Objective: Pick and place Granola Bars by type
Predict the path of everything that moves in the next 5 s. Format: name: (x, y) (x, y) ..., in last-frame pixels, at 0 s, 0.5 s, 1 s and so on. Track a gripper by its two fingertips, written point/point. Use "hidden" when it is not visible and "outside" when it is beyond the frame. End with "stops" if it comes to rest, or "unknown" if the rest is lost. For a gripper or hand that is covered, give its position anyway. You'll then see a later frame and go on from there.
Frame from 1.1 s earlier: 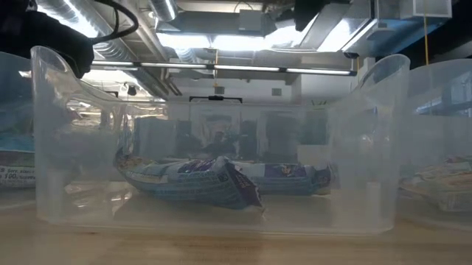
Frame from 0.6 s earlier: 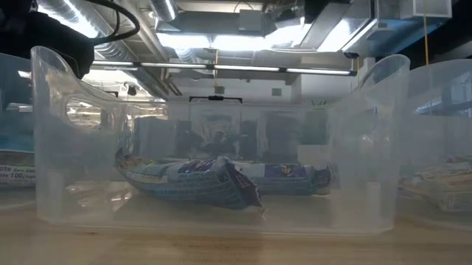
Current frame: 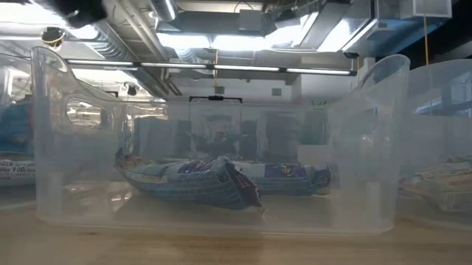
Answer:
robot's left gripper: (89, 14)/outside outside (132, 11)/(133, 0) (137, 43)/(136, 32) (138, 73)/(138, 62) (138, 92)/(139, 82) (137, 89)/(138, 80) (136, 77)/(139, 67) (134, 97)/(138, 88) stops
robot's right gripper: outside outside (333, 24)/(332, 34) (352, 32)/(348, 44) (352, 44)/(349, 55) (356, 57)/(352, 67) (359, 58)/(356, 68) (364, 63)/(362, 72) (364, 66)/(362, 75) stops

